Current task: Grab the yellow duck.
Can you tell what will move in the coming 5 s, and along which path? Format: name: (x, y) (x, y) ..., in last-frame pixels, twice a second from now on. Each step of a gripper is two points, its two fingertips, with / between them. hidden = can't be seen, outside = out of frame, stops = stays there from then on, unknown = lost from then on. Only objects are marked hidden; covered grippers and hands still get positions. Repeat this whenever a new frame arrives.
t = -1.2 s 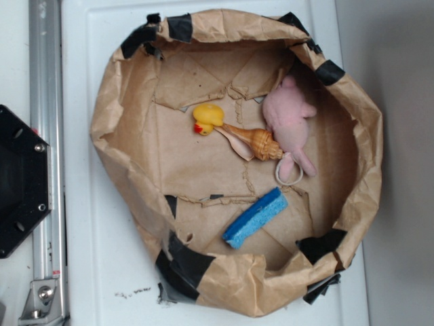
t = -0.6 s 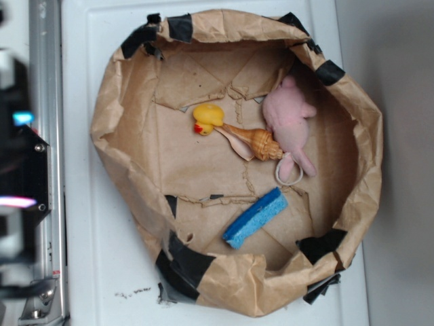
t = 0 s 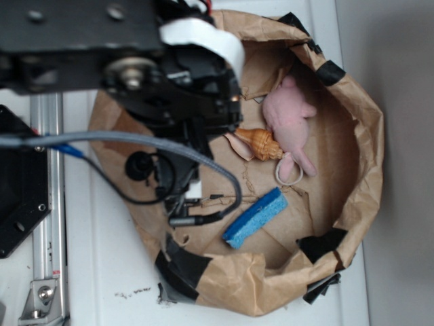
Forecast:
yellow rubber duck: hidden hidden hidden hidden hidden hidden hidden hidden (200, 122) (177, 131) (159, 130)
orange conch shell: (254, 143) (254, 143) (254, 143) (253, 144) (253, 144) (254, 143) (266, 138) (291, 129) (288, 132) stops
pink plush bunny: (289, 124) (289, 124) (289, 124) (289, 124) (289, 124) (289, 124) (297, 117) (313, 104) (313, 107) stops
black robot gripper: (195, 85)/(189, 150) (199, 89)/(192, 147) (195, 95)/(190, 151) (203, 99)/(198, 152) (207, 104)/(202, 153) (205, 110)/(202, 149) (215, 106)/(215, 134) (235, 92)/(240, 115) (227, 91)/(231, 114) (200, 88)/(203, 117) (174, 88)/(176, 128)

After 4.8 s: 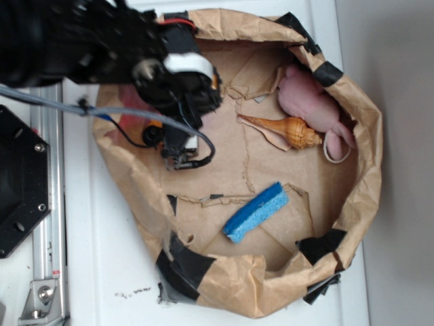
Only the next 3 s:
black robot gripper: (182, 88)/(183, 122) (163, 88)/(165, 136) (136, 81)/(139, 139) (147, 87)/(148, 141) (158, 93)/(157, 143) (169, 98)/(166, 146) (174, 96)/(170, 144)

